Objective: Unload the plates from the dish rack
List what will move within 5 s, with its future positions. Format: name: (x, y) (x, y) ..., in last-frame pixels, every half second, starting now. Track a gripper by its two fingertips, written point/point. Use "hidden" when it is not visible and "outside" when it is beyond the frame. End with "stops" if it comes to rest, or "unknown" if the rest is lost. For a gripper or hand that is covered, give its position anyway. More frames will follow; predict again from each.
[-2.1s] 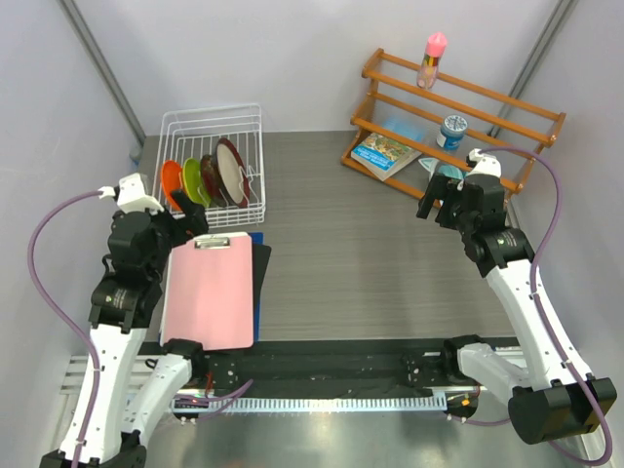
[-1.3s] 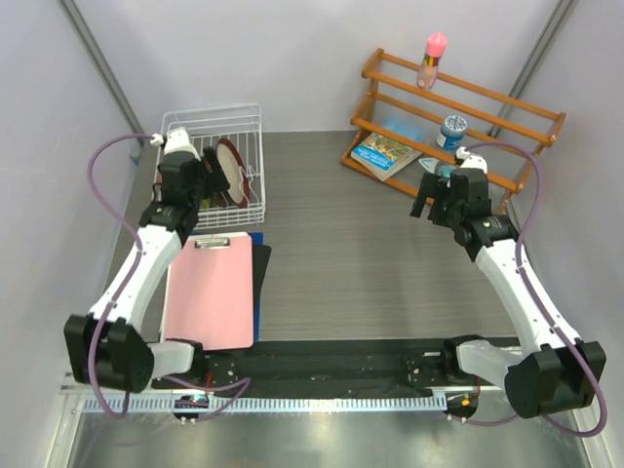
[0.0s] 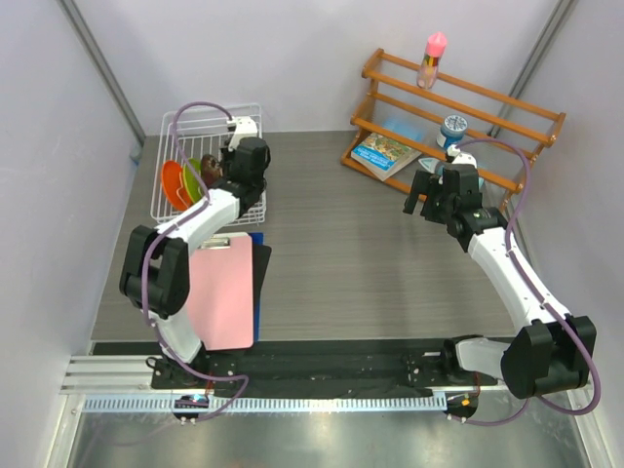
cream plate with dark red rim: hidden hidden (248, 181) (295, 226) (318, 212) (330, 226) (353, 232) (364, 246) stops
robot's left gripper: (225, 161)/(226, 161) (220, 153)/(221, 153) (214, 144)/(216, 143) (268, 214)/(269, 214) (288, 201)/(289, 201) (297, 215)/(298, 214) (272, 210)/(293, 204) (222, 207)/(257, 198) (189, 194)/(223, 182) (189, 181)/(218, 171) (202, 174)/(205, 173)
robot's right gripper: (407, 203)/(441, 211) (406, 206)/(439, 214) (398, 205)/(430, 212) (372, 212)/(394, 220) (357, 221)/(373, 231) (353, 226)/(354, 226) (379, 228)/(382, 230) (392, 243)/(394, 245) (394, 243)/(411, 254) (401, 224)/(420, 234) (400, 231)/(419, 240)

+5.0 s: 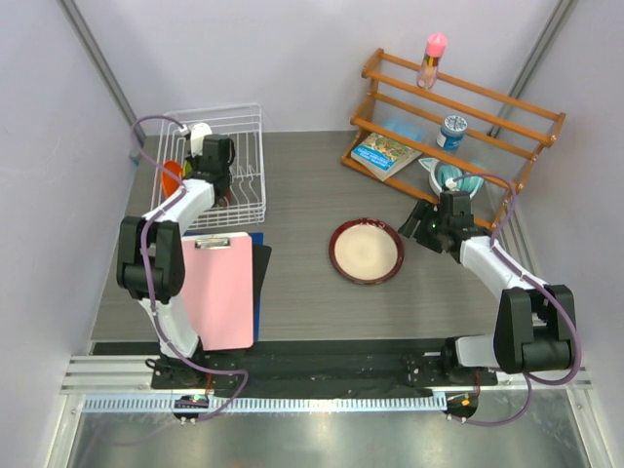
red floral plate: (217, 180) (219, 178) (227, 173) (248, 178) (289, 217) (306, 216) (305, 221) (309, 225) (314, 227) (326, 224) (363, 220)
robot's left gripper: (202, 174)/(205, 173) (207, 174)/(207, 174) (195, 164)/(196, 164) (227, 170)/(228, 170) (269, 216)/(269, 216) (288, 210)/(288, 210) (283, 217)/(283, 217) (291, 222)/(291, 221) (294, 223)/(294, 223) (296, 227)/(305, 223) (276, 221)/(292, 216)
robot's right gripper: (400, 231)/(419, 241) (400, 229)/(420, 238) (401, 229)/(421, 239) (390, 218)/(410, 225) (342, 223)/(358, 228) (330, 231)/(345, 236) (339, 222)/(356, 227) (329, 231)/(339, 234) (336, 233)/(337, 234) (346, 227)/(347, 228) (389, 226)/(390, 227)

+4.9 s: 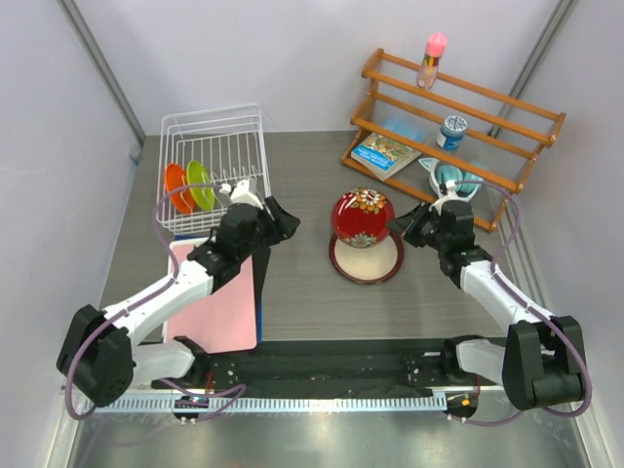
red floral plate: (363, 217) (364, 231) (366, 244) stops
lime green plate: (200, 185) (200, 185) (200, 185) (200, 185) hidden hidden hidden hidden hidden (281, 213) (308, 226)
robot's left gripper: (282, 224)/(297, 219) (221, 218)/(251, 209) (202, 220)/(237, 208) (193, 220)/(229, 207) (173, 194)/(204, 178) (179, 193)/(207, 180) (188, 189)/(198, 185) (189, 185)/(190, 185) (189, 176)/(189, 176) (233, 183)/(234, 183) (296, 235)/(296, 235)
robot's right gripper: (387, 224)/(388, 224) (391, 245)/(392, 246) (388, 248)/(391, 250) (390, 241)/(408, 253) (392, 224)/(412, 234) (386, 233)/(404, 243) (383, 236)/(400, 246) (381, 238)/(398, 248) (383, 237)/(401, 246) (370, 222)/(385, 227) (338, 229)/(351, 233)

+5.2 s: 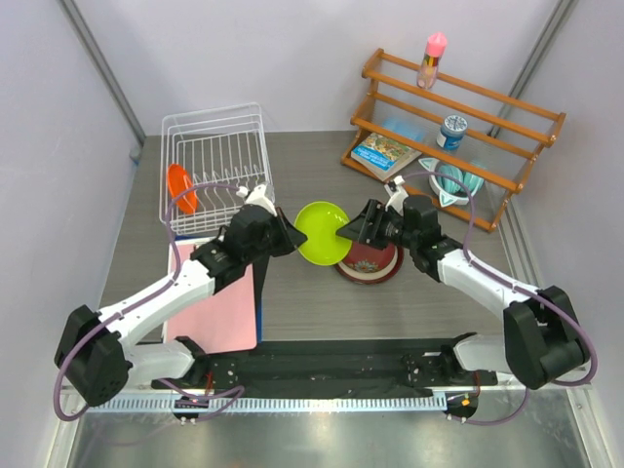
lime green plate: (323, 233) (320, 232) (343, 237) (368, 243) stops
robot's left gripper: (303, 236)/(304, 236) (299, 235)/(306, 233) (256, 228)/(282, 221) (201, 227)/(236, 214) (188, 228)/(225, 213) (159, 209)/(192, 191) (159, 192)/(189, 176) (155, 195)/(178, 182) (160, 188)/(175, 180) (169, 187)/(169, 187) (161, 174)/(161, 174)
robot's right gripper: (337, 232)/(350, 236) (343, 235)/(344, 235) (386, 232)/(386, 232) (392, 248)/(393, 249) (381, 242)/(393, 250) (387, 225)/(405, 233) (387, 229)/(405, 237) (383, 233)/(400, 240) (380, 239)/(396, 246) stops

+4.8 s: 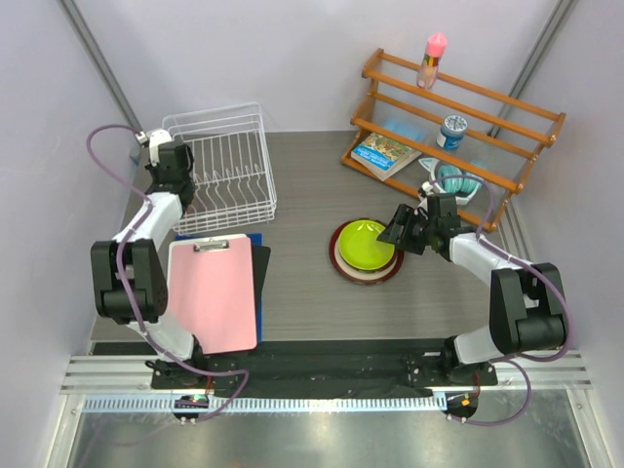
orange plate: (179, 185) (185, 155) (265, 203) (311, 227) (323, 235) (355, 225) (372, 246) (373, 245) stops
robot's left gripper: (165, 182)/(165, 181) (169, 163)/(170, 162) (245, 203)/(245, 203) (290, 228)/(290, 228) (303, 237)/(303, 237) (273, 236)/(300, 230) (236, 243)/(270, 234) (227, 245)/(262, 236) (227, 245)/(261, 237) (224, 245)/(260, 237) (201, 239)/(238, 230)
robot's right gripper: (379, 238)/(396, 245) (387, 228)/(406, 234) (381, 228)/(399, 234) (345, 233)/(360, 238) (345, 237)/(345, 237) (381, 227)/(382, 227) (394, 250)/(395, 251) (381, 241)/(398, 251) (386, 226)/(410, 236) (389, 233)/(415, 242) (412, 233)/(445, 240)

